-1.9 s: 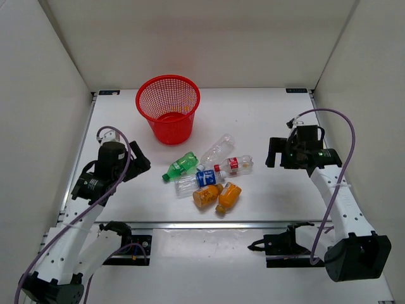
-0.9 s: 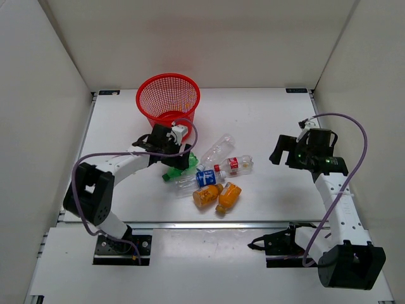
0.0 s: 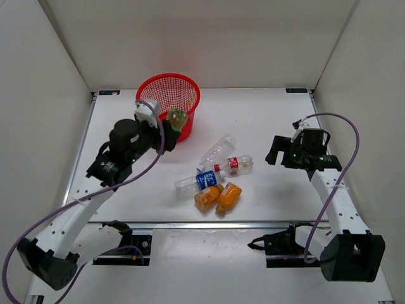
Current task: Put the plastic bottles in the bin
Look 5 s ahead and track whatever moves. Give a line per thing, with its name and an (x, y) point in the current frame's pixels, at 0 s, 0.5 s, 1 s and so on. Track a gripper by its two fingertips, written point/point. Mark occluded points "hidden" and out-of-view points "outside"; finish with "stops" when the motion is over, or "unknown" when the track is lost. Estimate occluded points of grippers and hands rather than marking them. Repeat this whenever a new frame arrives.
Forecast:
green plastic bottle: (173, 123) (164, 106) hidden (167, 123) (167, 123) (167, 123) (167, 123) (167, 123) (169, 121) stops
clear unlabelled bottle: (217, 151) (217, 151) (216, 152) (214, 152) (218, 131) (218, 87) (175, 88) (171, 111) (173, 113) stops
clear bottle with blue label: (199, 182) (199, 182) (199, 182) (199, 182) (199, 180) (199, 180) (199, 180) (199, 180) (199, 179) (199, 175) (192, 160)
clear bottle with red label: (235, 165) (235, 165) (235, 165) (235, 165) (235, 165) (235, 165) (235, 165) (235, 165) (235, 165) (235, 163) (236, 152)
robot's left gripper: (163, 127)/(180, 132) (154, 87)/(171, 85) (152, 95)/(175, 93) (132, 142)/(153, 138) (132, 151)/(152, 147) (140, 161)/(159, 157) (144, 166)/(163, 163) (169, 161)/(186, 167) (183, 170)/(196, 179) (185, 173)/(198, 184) (183, 165)/(195, 176)
robot's right gripper: (266, 158)/(288, 162) (241, 148)/(262, 149) (226, 134)/(246, 140) (214, 140)/(233, 146) (217, 116)/(227, 120) (217, 57)/(230, 59) (163, 67)/(177, 62) (183, 80)/(202, 73) (237, 122)/(254, 120) (253, 142)/(268, 143) (255, 151)/(271, 153)

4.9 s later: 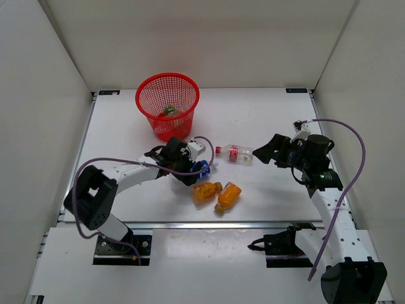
clear bottle with blue label: (196, 172) (177, 108) (168, 92) (164, 107) (161, 108) stops
clear bottle with red label: (235, 154) (236, 145) (237, 138) (241, 139) (240, 117) (186, 83) (179, 93) (180, 96) stops
orange juice bottle: (206, 191) (204, 184) (203, 179) (203, 178) (203, 178) (203, 178) (203, 178) (203, 178) (201, 180) (190, 133) (171, 89)
robot's left gripper: (185, 171)/(196, 181) (172, 126)/(188, 134) (153, 88)/(174, 83) (153, 94)/(174, 89) (137, 155)/(158, 149) (141, 170)/(161, 164) (155, 167)/(176, 168) (200, 162)/(212, 176) (195, 173)/(206, 186) (188, 154)/(201, 162) (154, 73)/(171, 70)
robot's right gripper: (254, 151)/(270, 154) (246, 135)/(261, 129) (226, 130)/(237, 121) (227, 144)/(239, 133) (231, 127)/(243, 120) (167, 71)/(178, 60) (171, 90)/(185, 80) (246, 110)/(264, 107) (279, 143)/(302, 144) (277, 158)/(301, 160) (250, 174)/(272, 174)

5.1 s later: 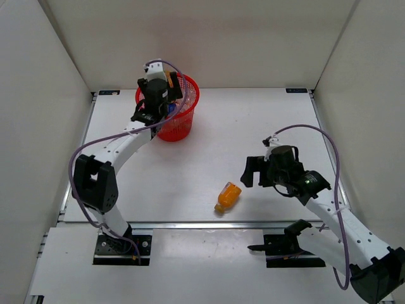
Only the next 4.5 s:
orange juice bottle: (166, 81) (171, 101) (171, 101) (171, 101) (171, 101) (171, 101) (171, 101) (170, 101) (170, 104) (169, 108)
orange juice bottle: (228, 197) (228, 199) (227, 205) (228, 211) (227, 216) (220, 217) (191, 129) (171, 81) (160, 84) (156, 91)
robot's left gripper: (155, 87)/(175, 83) (154, 98)/(176, 94) (139, 148)/(160, 142) (136, 153)/(158, 147) (136, 160)/(157, 154) (135, 164)/(155, 158) (130, 164)/(149, 156) (129, 171)/(148, 161) stops
robot's right gripper: (242, 178)/(264, 176) (228, 191)/(250, 188) (217, 196)/(239, 193) (216, 205)/(234, 195) (220, 219)/(228, 200) (228, 220)/(231, 209) (199, 141)/(207, 127) (173, 95)/(183, 85) (158, 93)/(174, 80) (169, 97)/(186, 83)

